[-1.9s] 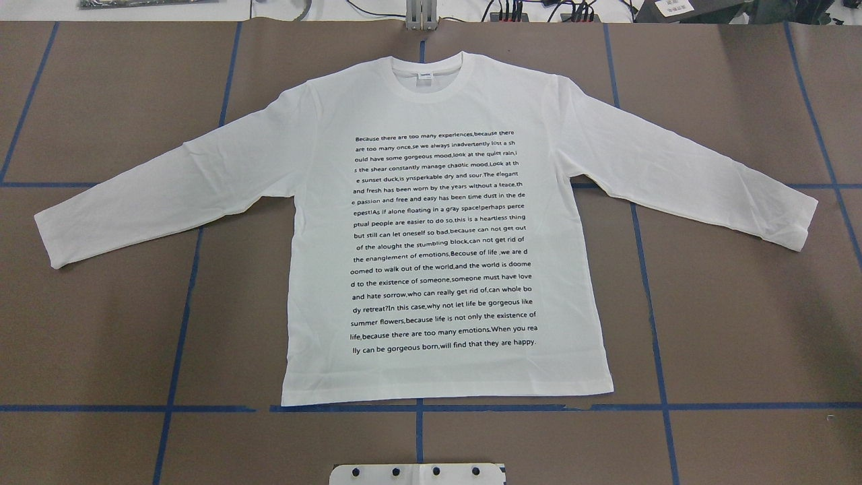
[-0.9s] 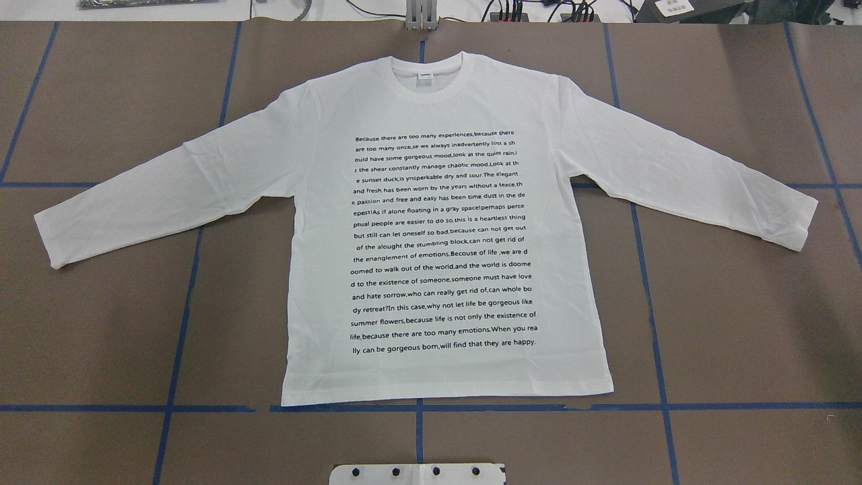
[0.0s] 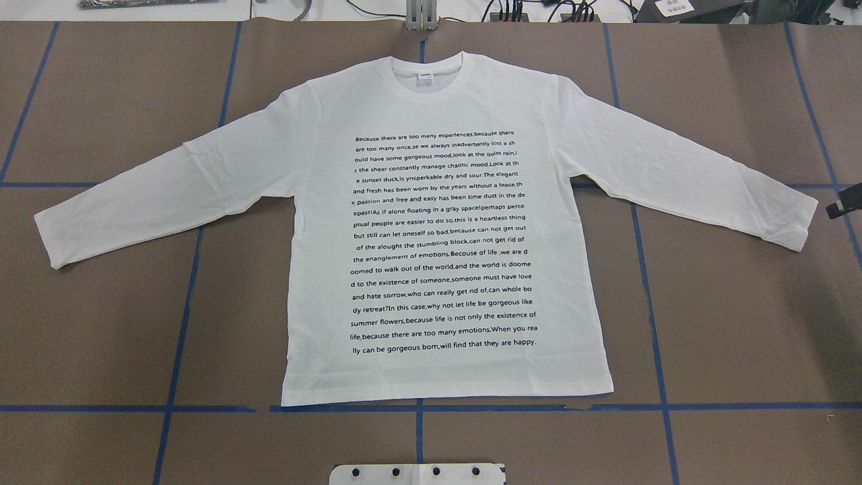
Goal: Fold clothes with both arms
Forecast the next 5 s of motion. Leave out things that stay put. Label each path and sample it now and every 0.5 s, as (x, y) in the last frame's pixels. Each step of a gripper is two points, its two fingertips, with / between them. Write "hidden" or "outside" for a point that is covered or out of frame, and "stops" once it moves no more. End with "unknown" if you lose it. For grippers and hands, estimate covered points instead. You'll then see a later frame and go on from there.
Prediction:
white long-sleeve printed shirt: (428, 222) (428, 222) (428, 222) (428, 222) (428, 222) (428, 222) (427, 222) (417, 223) (411, 224) (406, 226) (401, 228)
robot's right gripper: (831, 214)/outside (787, 212)/(830, 222) (786, 220)/(826, 231) (784, 225)/(817, 234) (788, 232)/(812, 239) (797, 237)/(797, 237) (760, 189)/(760, 189) (615, 119)/(615, 119) (444, 98)/(445, 99) (367, 149)/(367, 150) (344, 179)/(344, 179)

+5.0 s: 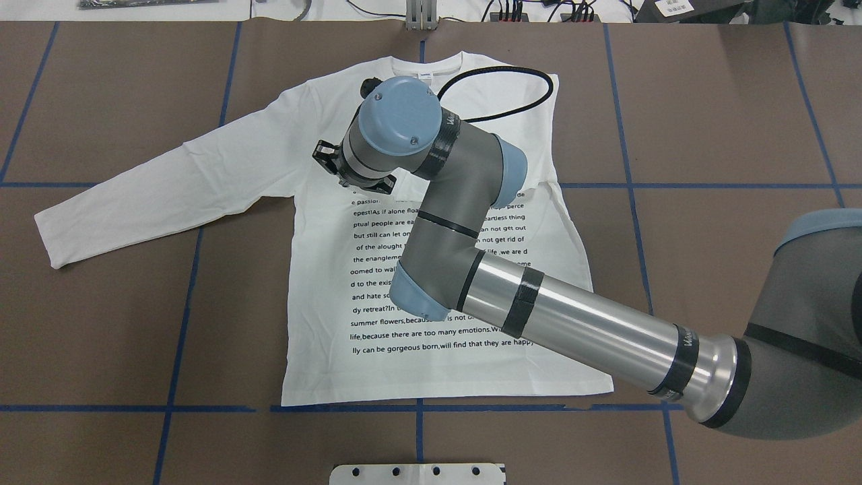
robot's left gripper: outside outside outside outside outside outside outside/(32, 188) (16, 199)/(55, 201) (25, 210)/(58, 213) (35, 218)/(63, 221) (45, 221)/(56, 223)
robot's right gripper: (344, 179)/(344, 179) (326, 184)/(326, 184) (315, 187)/(316, 188) (300, 181)/(313, 187) (282, 171)/(315, 186) (355, 144)/(402, 170) (452, 132)/(497, 160) (466, 137)/(510, 163) stops

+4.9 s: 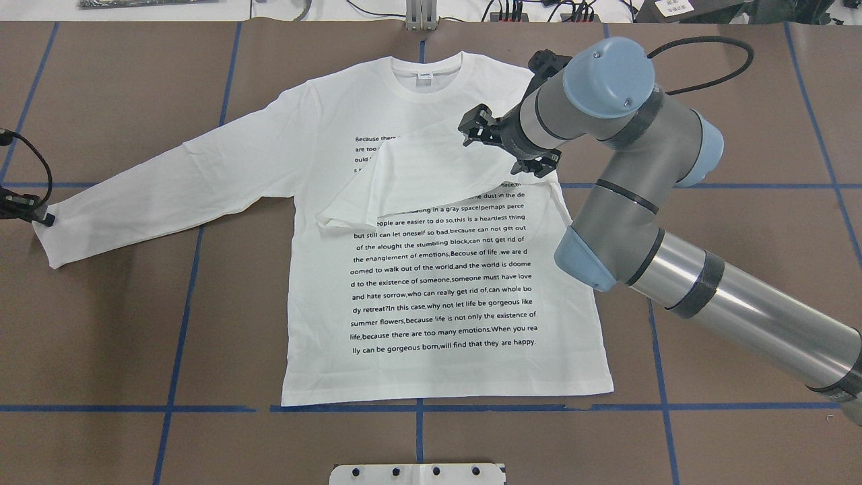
white long-sleeve printed shirt: (401, 228) (403, 228) (408, 228) (423, 230) (431, 233) (437, 236) stops
robot's left gripper: (41, 222)/(57, 223) (64, 209)/(65, 209) (126, 166)/(127, 166) (280, 123)/(281, 123) (422, 118)/(424, 117) (503, 141)/(504, 140) (530, 160)/(532, 159) (548, 166)/(549, 165) (551, 170)/(552, 169) (555, 165)/(556, 164) (555, 159)/(556, 159)
robot's right gripper: (468, 143)/(511, 169) (468, 144)/(511, 170) (482, 148)/(525, 174) (537, 149)/(580, 175) (615, 147)/(659, 171) (667, 166)/(711, 186) (674, 171)/(718, 190) stops

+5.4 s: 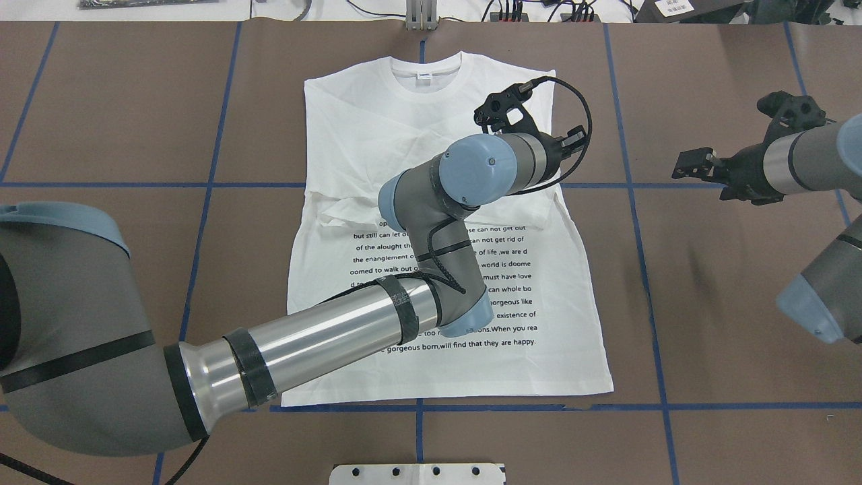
robot's left gripper: (558, 156)/(575, 147) (558, 153)/(600, 130) (463, 157)/(500, 137) (372, 147)/(407, 132) (365, 137)/(400, 123) (364, 136)/(399, 121) (361, 137)/(396, 123) (360, 138)/(394, 123) (355, 141)/(389, 126) (353, 141)/(387, 127) (337, 150)/(370, 136)
robot's right gripper: (675, 174)/(719, 194) (626, 180)/(668, 203) (565, 240)/(603, 270) (569, 317)/(607, 351) (584, 363)/(621, 394) (589, 370)/(622, 397) (592, 375)/(622, 400) (593, 379)/(621, 402) (596, 383)/(619, 401) (600, 388)/(612, 397) (605, 392)/(605, 392)

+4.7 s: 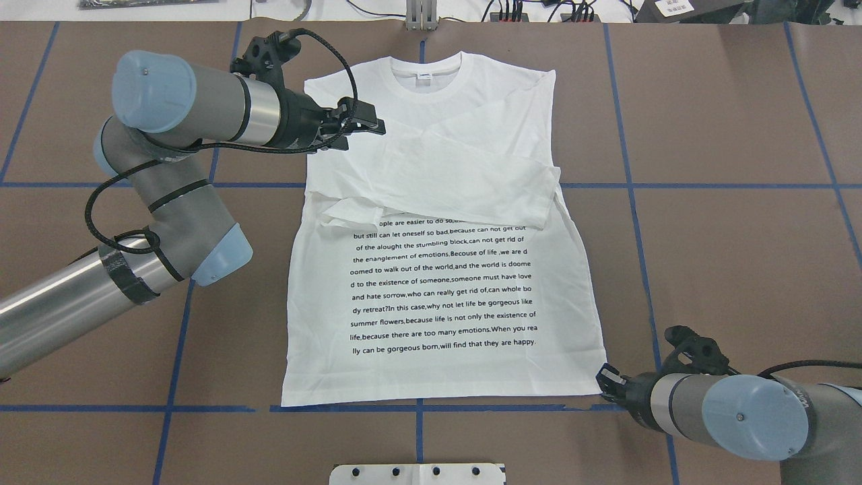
white long-sleeve printed shirt: (439, 237) (439, 237) (439, 237) (440, 239) (441, 240) (442, 240) (442, 240) (442, 240) (442, 240) (440, 251) (437, 266)
robot's left gripper: (350, 143)/(384, 129) (301, 175)/(334, 162) (253, 265)/(292, 251) (263, 360)/(303, 339) (268, 406)/(308, 384) (275, 416)/(311, 396) (276, 412)/(308, 395) (278, 409)/(306, 395) (293, 402)/(294, 401) (287, 402)/(287, 402) (271, 429)/(271, 429)
robot's right gripper: (606, 393)/(606, 393) (608, 392)/(608, 392) (614, 394)/(614, 394) (616, 394)/(616, 394) (621, 393)/(621, 393) (622, 393)/(622, 393) (622, 393)/(622, 393) (622, 393)/(622, 393) (623, 393)/(623, 393) (617, 403)/(617, 403) (605, 433)/(605, 433)

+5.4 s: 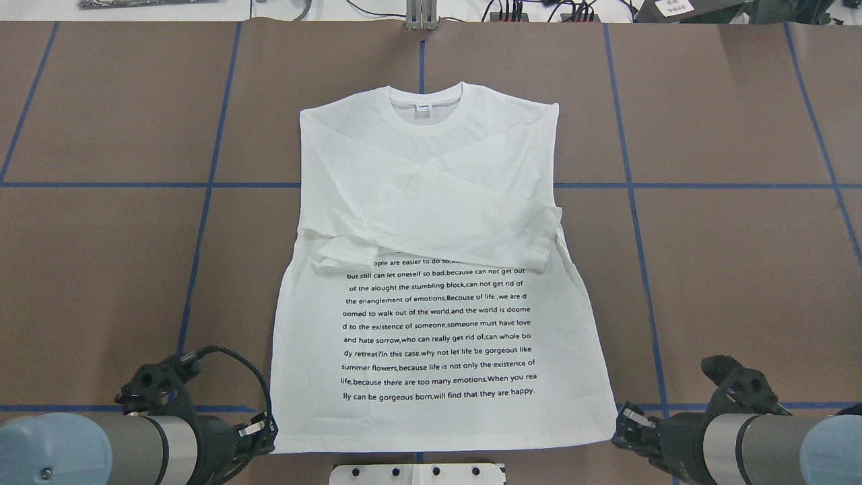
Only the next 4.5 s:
white long-sleeve printed shirt: (435, 280) (436, 255) (435, 217) (434, 194) (434, 185) (434, 177) (433, 173) stops
robot's left gripper: (269, 442)/(269, 442) (303, 335)/(304, 335) (297, 218)/(297, 218) (287, 152)/(288, 152) (291, 123)/(291, 123) (296, 115)/(297, 115) (300, 109)/(300, 108) (297, 108)/(297, 108) (297, 108)/(297, 108) (273, 94)/(286, 85)
robot's right gripper: (615, 437)/(615, 437) (620, 363)/(620, 363) (598, 264)/(598, 264) (595, 177)/(595, 177) (586, 120)/(586, 120) (576, 110)/(577, 110) (573, 113)/(573, 113) (568, 113)/(568, 113) (564, 109)/(564, 109) (556, 94)/(568, 103)

